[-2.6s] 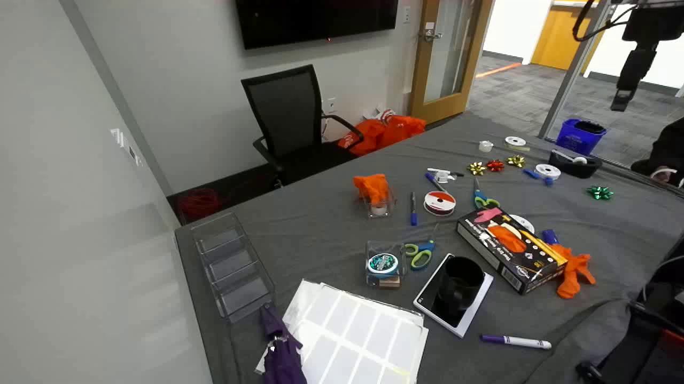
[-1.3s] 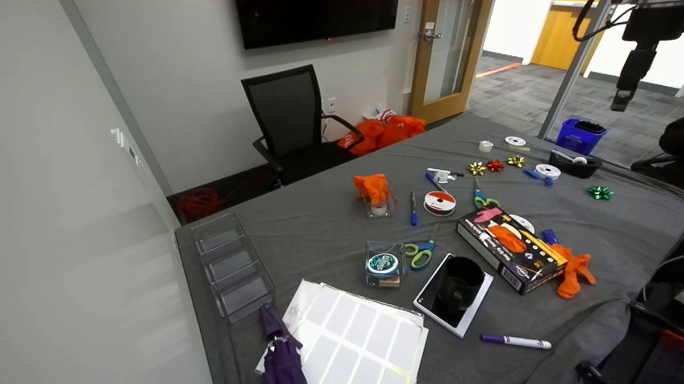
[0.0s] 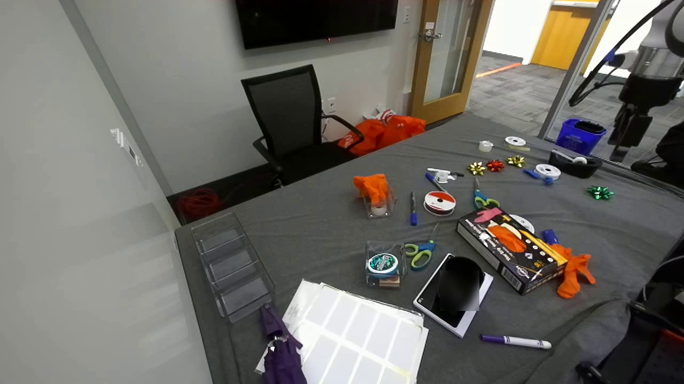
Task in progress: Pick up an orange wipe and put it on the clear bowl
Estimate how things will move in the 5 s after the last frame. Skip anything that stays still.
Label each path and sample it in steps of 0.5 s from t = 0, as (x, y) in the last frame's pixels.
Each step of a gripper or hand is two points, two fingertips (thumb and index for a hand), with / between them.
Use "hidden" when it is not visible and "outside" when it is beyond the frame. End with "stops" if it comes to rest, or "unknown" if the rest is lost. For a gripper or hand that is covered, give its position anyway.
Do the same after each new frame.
orange rubber glove: (573, 269) (573, 269) (573, 269) (573, 269) (573, 269) (573, 269) (574, 270) (577, 272) (580, 274) (593, 252) (553, 212)
gripper: (613, 142)/(616, 158) (609, 152)/(614, 166) (608, 168)/(620, 182) (601, 206)/(622, 219) (585, 231)/(608, 245) (576, 247)/(600, 263) (565, 253)/(580, 265) (567, 260)/(570, 262) (586, 263)/(586, 263) (617, 230)/(618, 230) (572, 186)/(573, 186)

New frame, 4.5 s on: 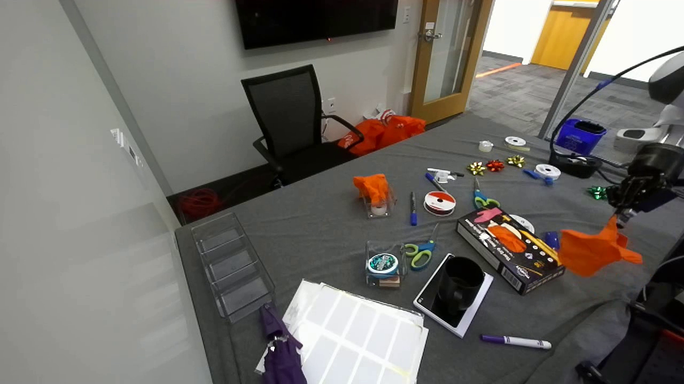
orange rubber glove: (594, 251) (550, 211) (506, 185) (490, 177) (442, 158) (414, 148) (396, 168) (386, 175) (389, 181) (394, 188) (395, 190)
human hand: outside outside outside (653, 131)/(641, 141) (625, 136)/(615, 143) (608, 143)/(598, 150) (613, 152)/(602, 158) (608, 155)/(599, 161) (612, 158)/(603, 163) (617, 161)/(608, 164) (617, 154)/(604, 157)
gripper: (617, 227)/(618, 227) (567, 183)/(568, 183) (530, 162)/(530, 162) (517, 157)/(518, 157) (451, 138)/(451, 138) (423, 133)/(422, 133) (406, 152)/(405, 152) (395, 162)/(395, 161) (394, 164)/(394, 164) (410, 181)/(409, 181) (415, 187)/(415, 187)

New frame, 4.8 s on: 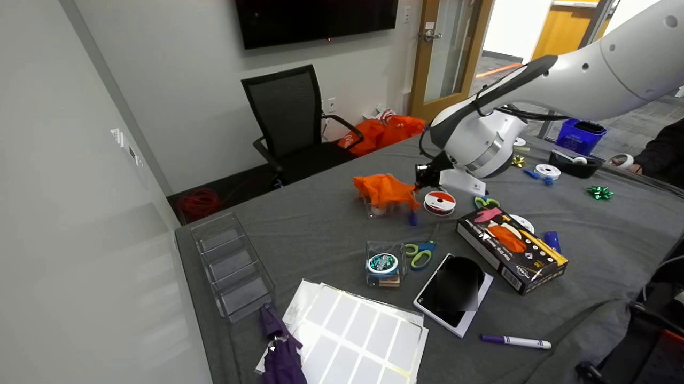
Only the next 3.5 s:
human hand: (621, 161)/(610, 165) (612, 148)/(598, 150) (612, 155)/(599, 158) (615, 155)/(602, 159) (621, 155)/(607, 159) (630, 151)/(617, 155) (631, 147)/(617, 153) (632, 144)/(618, 150)
gripper: (417, 189)/(416, 189) (406, 172)/(405, 172) (405, 162)/(404, 161) (412, 165)/(402, 159) (419, 167)/(398, 154) (421, 163)/(399, 152) (448, 161)/(425, 159) (461, 152)/(441, 159)

